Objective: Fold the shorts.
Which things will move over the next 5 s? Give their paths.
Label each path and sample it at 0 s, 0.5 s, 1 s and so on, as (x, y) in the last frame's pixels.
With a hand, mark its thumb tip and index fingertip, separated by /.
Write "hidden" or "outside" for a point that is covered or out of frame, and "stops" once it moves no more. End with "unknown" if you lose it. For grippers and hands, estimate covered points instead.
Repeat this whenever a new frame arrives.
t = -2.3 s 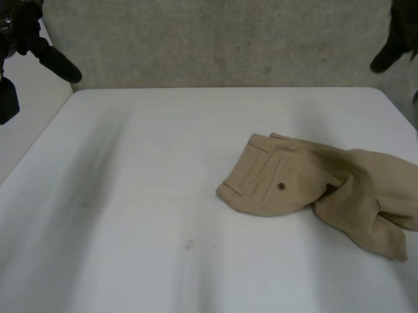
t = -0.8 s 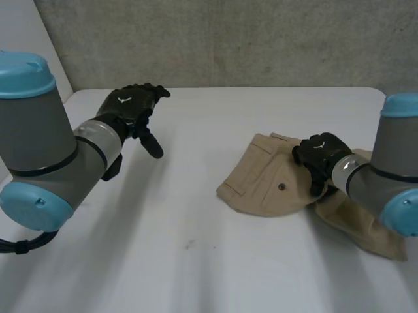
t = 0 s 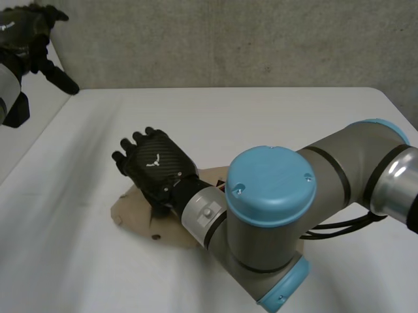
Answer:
khaki shorts: (211, 212) (216, 212) (186, 210) (190, 213) (193, 215) (192, 215) (191, 215) (190, 215) (192, 204) (195, 108) (214, 194)
left robot hand: (75, 90)/(66, 18) (123, 227)/(141, 179) (83, 176)/(88, 158) (204, 209)/(213, 189) (273, 225)/(287, 193) (159, 190)/(179, 126) (138, 226)/(157, 170) (118, 263)/(136, 215) (105, 231)/(116, 206) outside (119, 133)/(123, 116)
right robot hand: (157, 214)/(116, 156) (284, 225)/(255, 168) (289, 219)/(264, 160) (317, 203)/(299, 144) (334, 196)/(318, 138) (309, 222)/(282, 167) (298, 228)/(274, 188) (287, 234)/(265, 210) (289, 198)/(279, 178) (356, 46)/(343, 34) (297, 110)/(287, 90)

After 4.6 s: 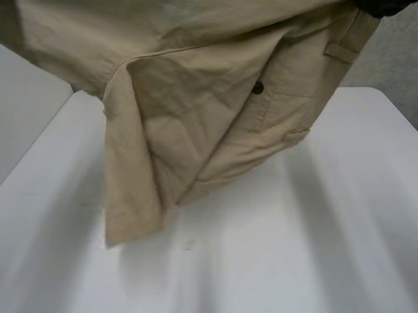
khaki shorts: (196, 85) (213, 195) (209, 200) (209, 197) (206, 186) (204, 175) (206, 172) (214, 180) (220, 186) stops
left robot hand: outside (125, 136)/(129, 111) (155, 179)/(162, 121) (178, 284)/(190, 226) (146, 207)/(153, 164) (114, 129)/(115, 102) (103, 107)/(102, 82) (124, 168)/(127, 125) (141, 222)/(148, 165) (146, 246)/(153, 195) (150, 270)/(158, 225)
right robot hand: (372, 10)/(358, 0) (293, 117)/(282, 91) (279, 159)/(263, 115) (288, 207)/(281, 191) (297, 156)/(290, 141) (306, 106)/(300, 90) (313, 101)/(302, 81) (316, 165)/(296, 132) (318, 215)/(292, 174) (315, 209)/(296, 179) (312, 203)/(301, 184)

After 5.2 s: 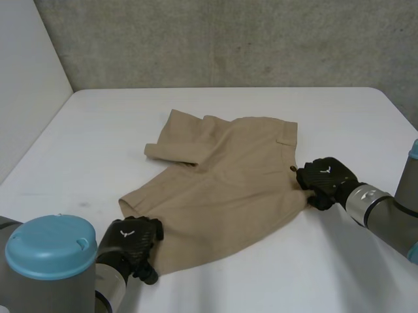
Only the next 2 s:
khaki shorts: (220, 186) (220, 186) (222, 187) (232, 197) (232, 204)
left robot hand: (152, 280)/(160, 237) (150, 268)/(158, 236) (138, 246)/(145, 225) (100, 199)/(105, 184) (119, 201)/(124, 183)
right robot hand: (311, 200)/(303, 186) (310, 200)/(302, 185) (317, 210)/(305, 193) (344, 243)/(321, 220) (337, 216)/(321, 197)

